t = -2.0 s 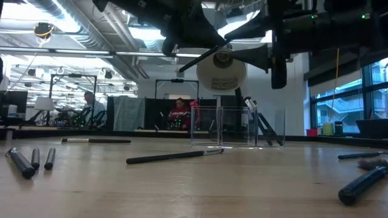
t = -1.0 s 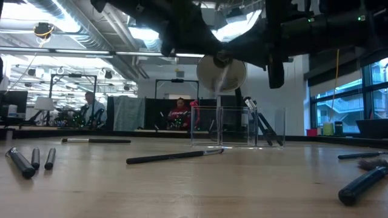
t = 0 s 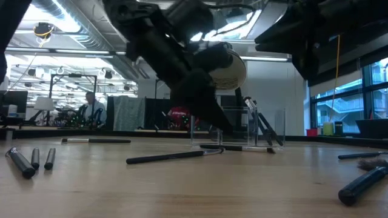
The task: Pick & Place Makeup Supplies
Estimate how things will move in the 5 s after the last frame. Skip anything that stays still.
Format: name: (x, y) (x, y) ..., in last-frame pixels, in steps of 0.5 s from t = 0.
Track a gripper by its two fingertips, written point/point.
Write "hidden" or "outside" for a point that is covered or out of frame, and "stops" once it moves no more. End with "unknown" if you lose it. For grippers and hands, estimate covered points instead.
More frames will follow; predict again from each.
small black makeup brush with silver ferrule: (237, 148) (232, 148) (230, 148) (230, 149) (231, 140) (233, 97) (224, 72) (231, 59) (234, 58) (233, 59) hidden
clear acrylic organizer: (238, 127) (234, 127) (228, 127) (223, 127) (217, 126) (208, 125) stops
robot's left gripper: (231, 129)/(232, 132) (241, 140)/(242, 145) (224, 148)/(225, 153) (216, 156)/(215, 158) (210, 153)/(210, 154) (218, 101)/(218, 101) (212, 77)/(213, 77) (227, 63)/(228, 63) (230, 62)/(230, 61) (231, 60)/(232, 60) (227, 65)/(230, 63)
robot's right gripper: (254, 43)/(255, 48) (259, 41)/(259, 47) (259, 40)/(259, 45) (259, 39)/(259, 45) (259, 39)/(259, 45) (259, 37)/(259, 42) (264, 39)/(264, 54) (232, 41)/(235, 59) (235, 45)/(238, 58) (233, 49)/(235, 57) (229, 52)/(230, 55)

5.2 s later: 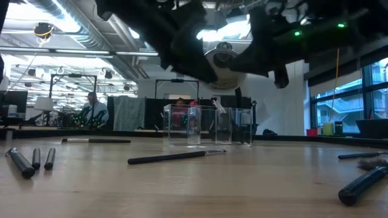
clear acrylic organizer: (208, 125) (208, 125) (208, 125) (208, 125) (207, 125) (206, 125) (205, 125) (205, 125) (201, 125) (197, 124) (192, 124)
robot's left gripper: (211, 82)/(215, 82) (212, 85)/(217, 84) (267, 115)/(273, 116) (285, 123)/(292, 127) (272, 138)/(277, 141) (272, 147)/(275, 150) (278, 114)/(281, 116) (292, 107)/(298, 109) (279, 133)/(284, 137) (270, 146)/(273, 149) (272, 150)/(273, 150)
robot's right gripper: (228, 67)/(229, 69) (231, 62)/(233, 64) (257, 17)/(257, 20) (269, 14)/(270, 16) (273, 21)/(274, 23) (273, 15)/(274, 18) (273, 11)/(274, 13) outside outside outside outside

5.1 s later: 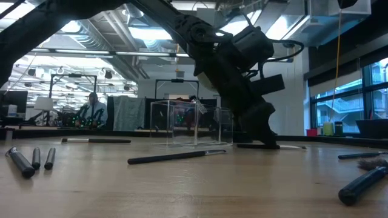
small black makeup brush with silver ferrule: (271, 147) (268, 113) (258, 86) (247, 78) (249, 74) (252, 72) (253, 73) (254, 74) (258, 75) (248, 75) (228, 79)
robot's left gripper: (273, 150)/(273, 150) (281, 121)/(282, 121) (254, 83)/(254, 84) (250, 74)/(251, 74) (254, 72)/(256, 73) (254, 71)/(256, 72) (254, 73)/(256, 73) (258, 72)/(260, 72) (264, 73)/(265, 74) (263, 76)/(265, 77) (203, 73)/(205, 77)
robot's right gripper: outside (305, 23)/(306, 26) (305, 54)/(308, 66) (290, 68)/(294, 82) (262, 77)/(268, 90) (258, 69)/(264, 83) (259, 59)/(264, 74) (263, 69)/(268, 81) (264, 70)/(267, 76) (265, 73)/(267, 75) (222, 68)/(223, 69)

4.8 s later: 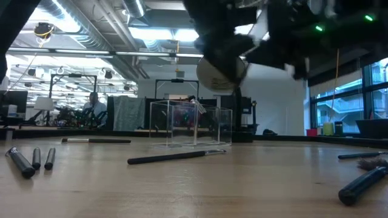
small black makeup brush with silver ferrule: (242, 76) (221, 89) (210, 105) (206, 119) (206, 119) (205, 119) (204, 119) (213, 120) (221, 120) stops
robot's left gripper: (230, 81)/(233, 83) (175, 54)/(177, 59) (145, 58)/(147, 62) (138, 84)/(140, 87) (148, 121)/(148, 123) (153, 129)/(155, 131) (151, 129)/(152, 131) (138, 130)/(139, 133) (130, 128)/(131, 132) (118, 96)/(119, 99) (96, 77)/(97, 80)
robot's right gripper: (243, 59)/(245, 60) (202, 69)/(204, 69) (203, 91)/(205, 91) (207, 94)/(212, 93) (236, 90)/(241, 88) (236, 123)/(244, 122) (231, 122)/(238, 123) (229, 126)/(235, 128) (256, 136)/(261, 139) (300, 112)/(303, 119) (296, 90)/(300, 101)

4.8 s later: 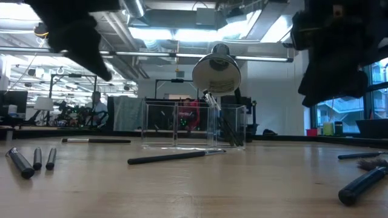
black makeup brush with brown bristles: (96, 140) (96, 140) (96, 140) (96, 140) (96, 140) (96, 140) (96, 140) (96, 140) (96, 140) (97, 137) (100, 120)
robot's left gripper: (109, 77)/(110, 80) (83, 100)/(84, 103) (81, 123)/(80, 124) (93, 114)/(92, 114) (94, 123)/(94, 124) (90, 131)/(89, 132) (91, 131)/(90, 132) (88, 137)/(87, 138) (85, 141)/(84, 143) (85, 144)/(84, 144) (93, 129)/(92, 129)
robot's right gripper: (300, 94)/(304, 106) (294, 89)/(298, 100) (282, 93)/(287, 103) (293, 95)/(296, 105) (289, 95)/(292, 104) (289, 95)/(292, 104) (289, 95)/(292, 104) (289, 95)/(292, 104) (287, 93)/(291, 103) (287, 92)/(290, 102) (254, 65)/(258, 77)

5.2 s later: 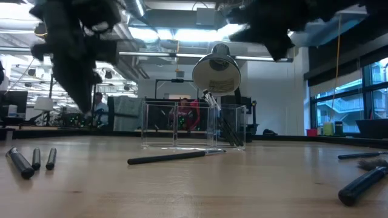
black makeup brush with brown bristles: (102, 114) (116, 89) (132, 73) (132, 68) (132, 66) (141, 74) (144, 91) (77, 142) (61, 141) (53, 140) (46, 139)
robot's left gripper: (88, 113)/(87, 112) (105, 78)/(105, 77) (115, 71)/(115, 70) (120, 66)/(121, 65) (121, 67)/(121, 64) (138, 37)/(136, 25) (129, 20)/(126, 10) (119, 41)/(118, 34) (86, 110)/(91, 110) (68, 128)/(75, 132) (59, 135)/(65, 140)
robot's right gripper: (228, 24)/(228, 38) (156, 39)/(161, 37) (118, 64)/(123, 50) (129, 75)/(130, 64) (131, 72)/(132, 70) (137, 77)/(139, 76) (151, 47)/(152, 47) (189, 27)/(190, 27) (185, 23)/(187, 29) (196, 45)/(198, 51) (202, 54)/(205, 59)

